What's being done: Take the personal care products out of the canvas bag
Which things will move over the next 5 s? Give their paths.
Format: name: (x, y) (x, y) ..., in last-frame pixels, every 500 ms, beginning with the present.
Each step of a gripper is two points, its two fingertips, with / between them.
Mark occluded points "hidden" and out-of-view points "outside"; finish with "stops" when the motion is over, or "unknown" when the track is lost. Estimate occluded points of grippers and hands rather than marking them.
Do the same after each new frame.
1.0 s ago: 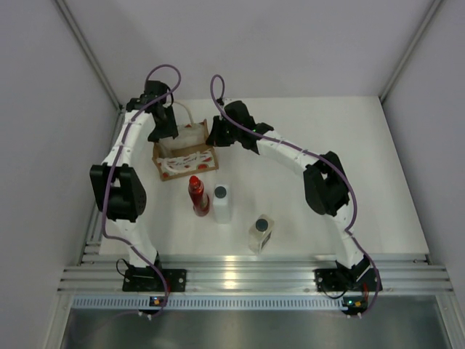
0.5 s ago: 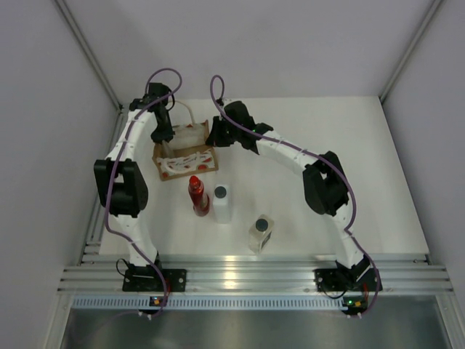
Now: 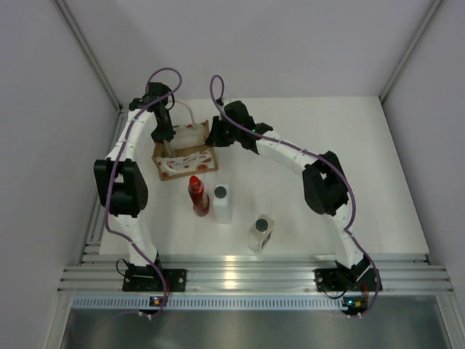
silver-white squeeze tube: (169, 148) (166, 134) (160, 129) (167, 185) (176, 203) stops
left gripper: (163, 142)/(168, 141) (157, 127)/(162, 125) (148, 132)/(153, 126) (158, 182)/(163, 178) (167, 196)/(173, 193) (173, 199)/(181, 197) (161, 200)/(188, 194) (152, 187)/(179, 182) (135, 173)/(161, 163) (125, 176)/(150, 165) (128, 209)/(150, 199)
right gripper: (206, 143)/(210, 145) (206, 143)/(209, 145) (206, 143)/(209, 145) (206, 143)/(209, 145) (206, 143)/(209, 145) (206, 143)/(209, 145) (205, 143)/(210, 145) (204, 143)/(214, 145) (211, 134)/(227, 137) (284, 130)/(302, 133) (332, 171)/(351, 177)

